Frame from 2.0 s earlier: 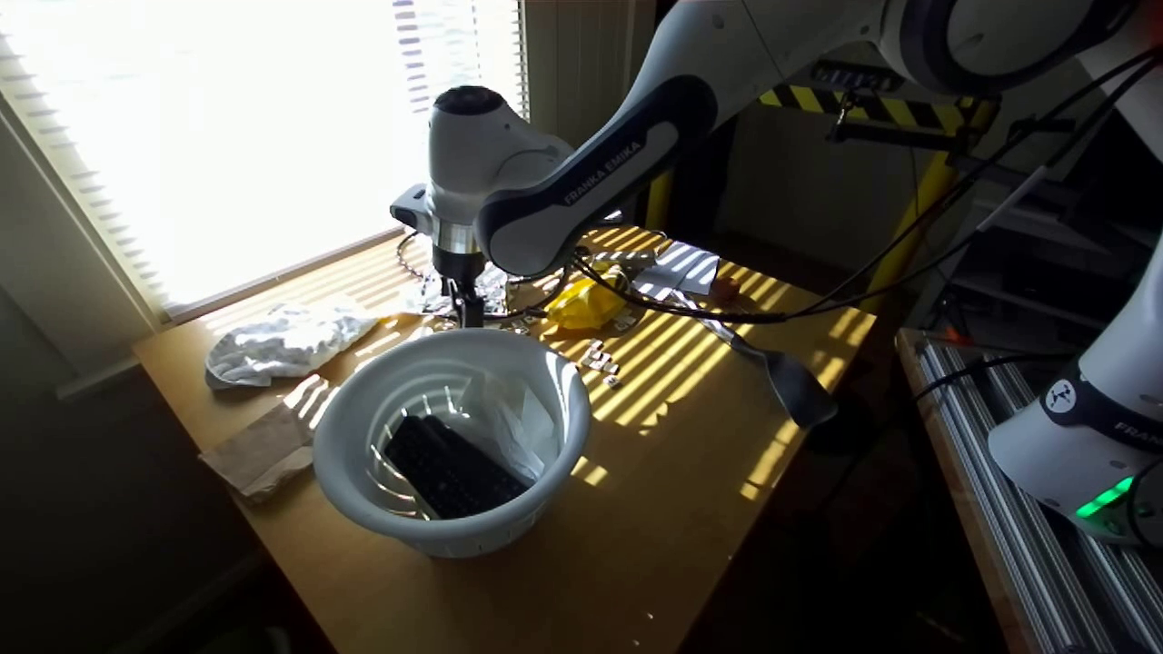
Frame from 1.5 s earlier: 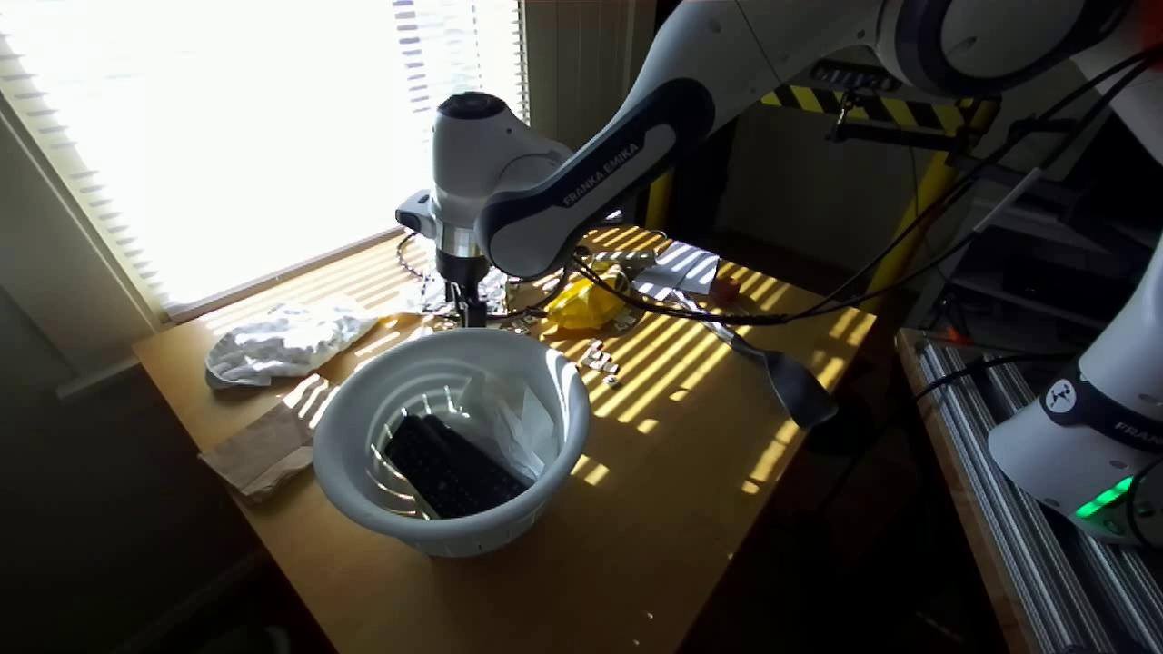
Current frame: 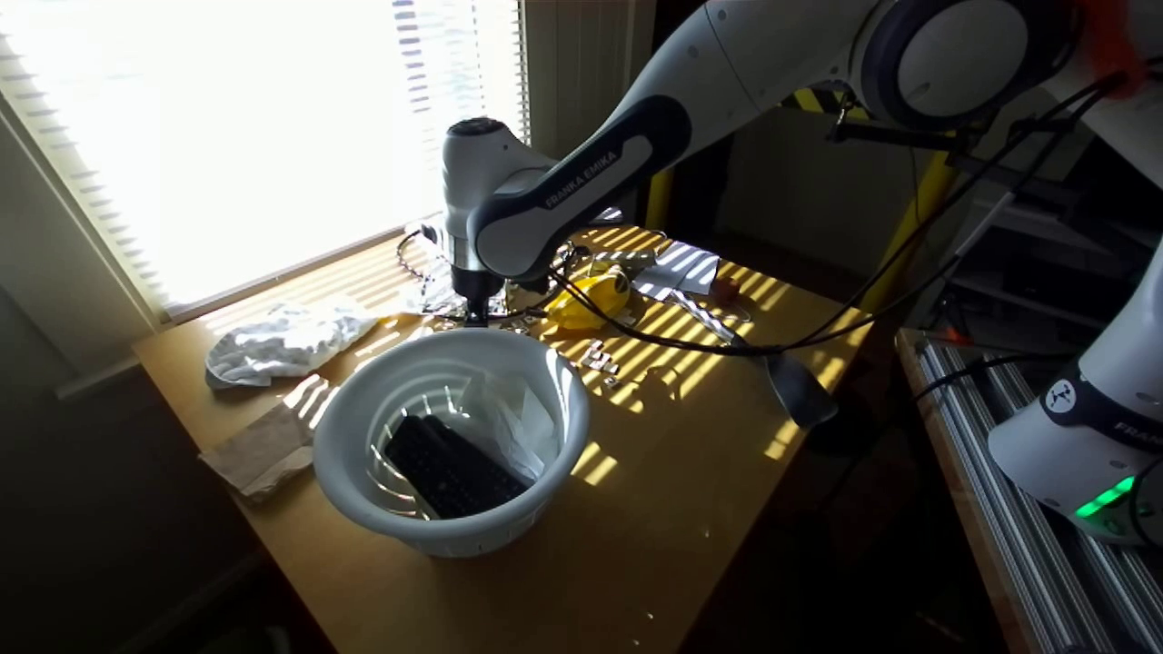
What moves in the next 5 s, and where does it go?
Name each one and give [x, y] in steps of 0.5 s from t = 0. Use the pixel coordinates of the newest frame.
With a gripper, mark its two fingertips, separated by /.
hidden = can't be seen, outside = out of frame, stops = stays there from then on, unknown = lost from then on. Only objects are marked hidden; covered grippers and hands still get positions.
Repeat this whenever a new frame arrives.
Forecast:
gripper: [481, 324]/[479, 358] [488, 334]/[486, 355] [489, 337]/[488, 346] [480, 329]/[480, 339] [485, 326]/[488, 337] [533, 292]/[531, 302] [594, 277]/[588, 286] [563, 278]/[557, 288] [570, 278]/[564, 285] [582, 283]/[575, 290] [586, 299]/[579, 305]

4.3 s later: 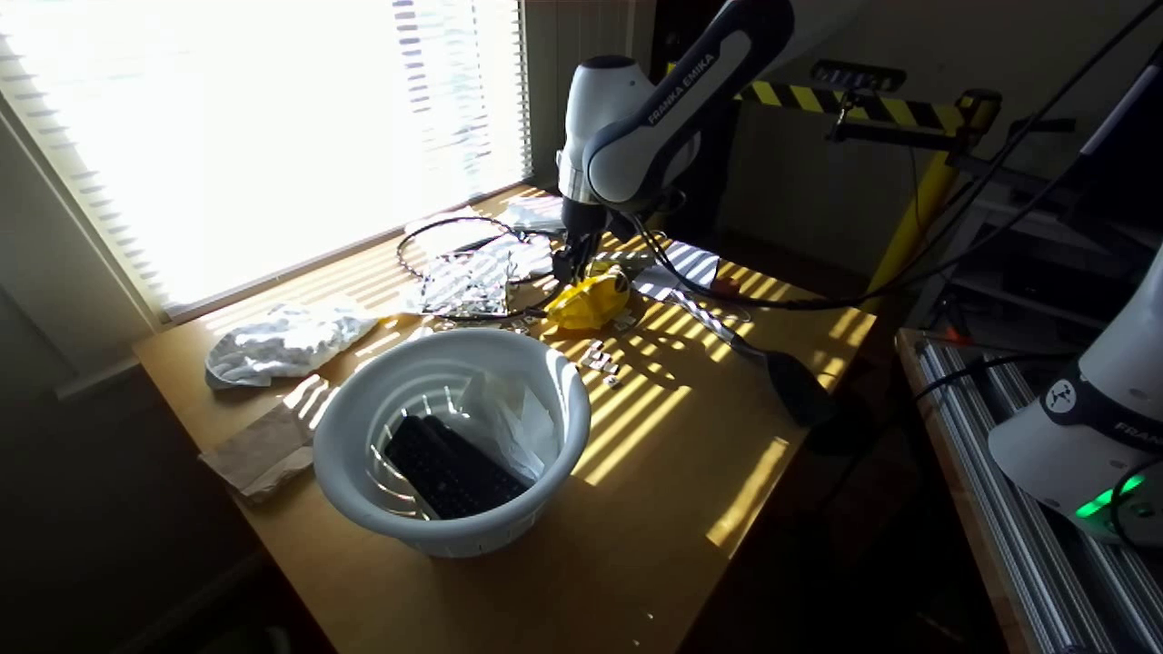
yellow crumpled bag: [587, 302] [598, 308] [608, 315] stops
gripper: [579, 279]/[573, 286] [583, 292]/[576, 298] [597, 309]/[592, 316] [603, 300]/[589, 321] [569, 273]/[550, 301] [579, 266]/[551, 291] [630, 259]/[591, 275] [685, 254]/[638, 258] [695, 260]/[647, 262] [754, 245]/[708, 237] [779, 220]/[736, 205]

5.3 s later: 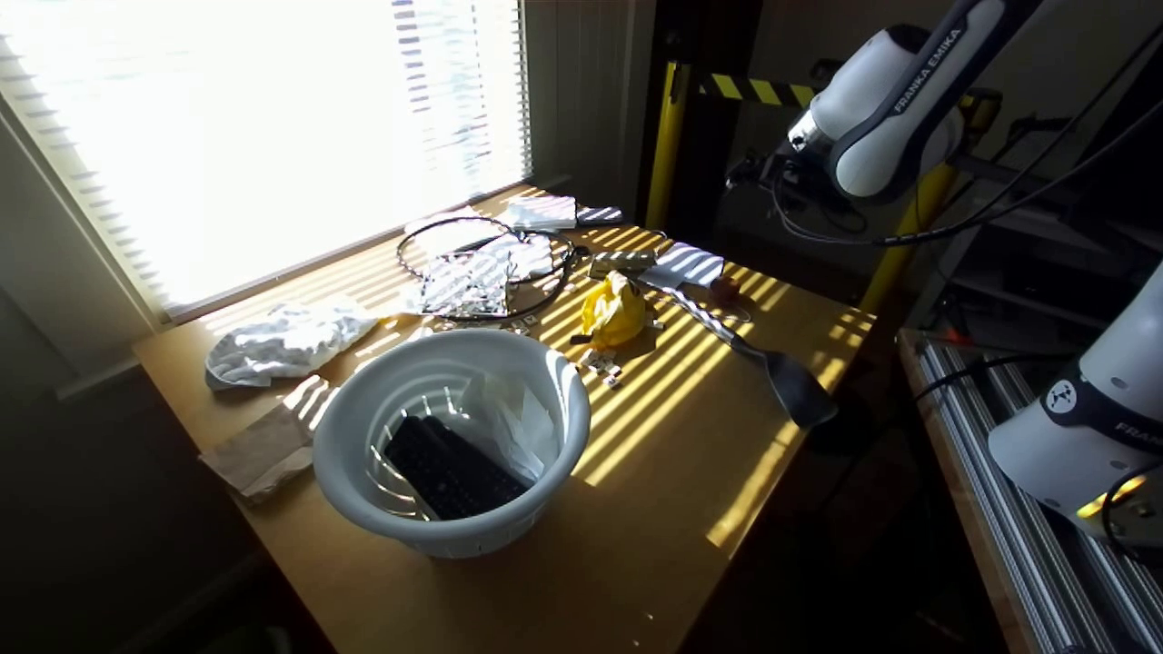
gripper: [767, 215]/[727, 196] [760, 217]/[721, 195] [778, 257]/[743, 227] [818, 226]/[790, 192] [802, 234]/[774, 200] [797, 239]/[773, 205] [773, 246]/[753, 211] [756, 262]/[737, 227] [748, 256]/[731, 222] [739, 258]/[723, 224] [725, 266]/[711, 230]

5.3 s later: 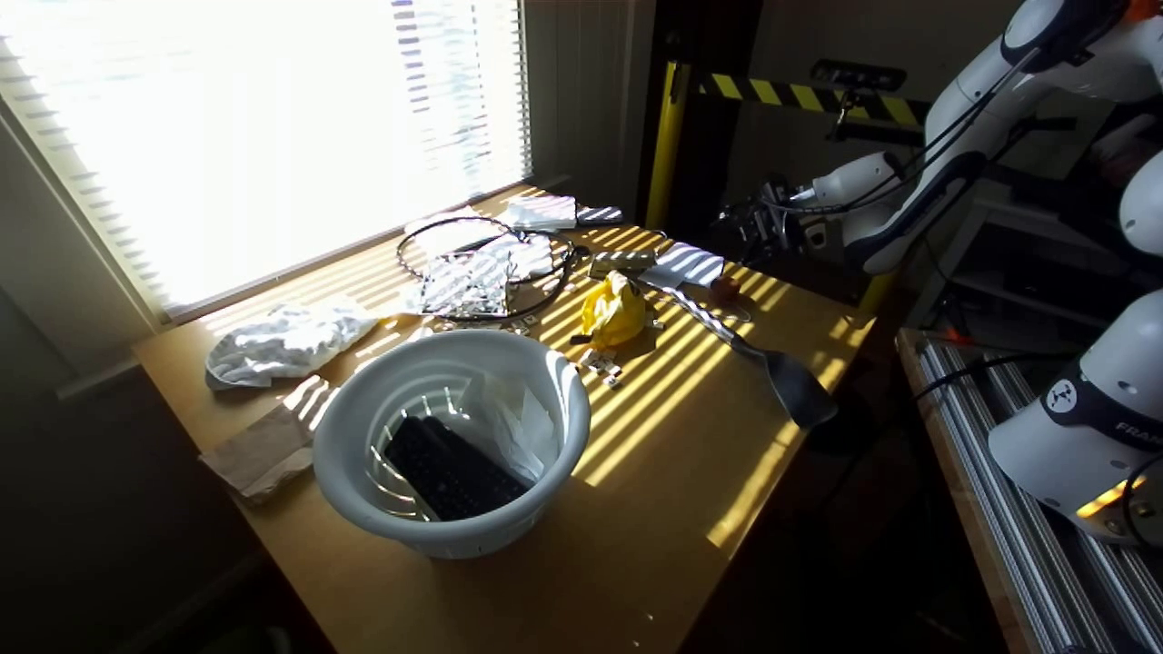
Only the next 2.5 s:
gripper: [727, 266]/[714, 230] [720, 252]/[711, 221] [712, 253]/[705, 229] [738, 273]/[723, 238] [748, 284]/[729, 251] [748, 262]/[731, 228]

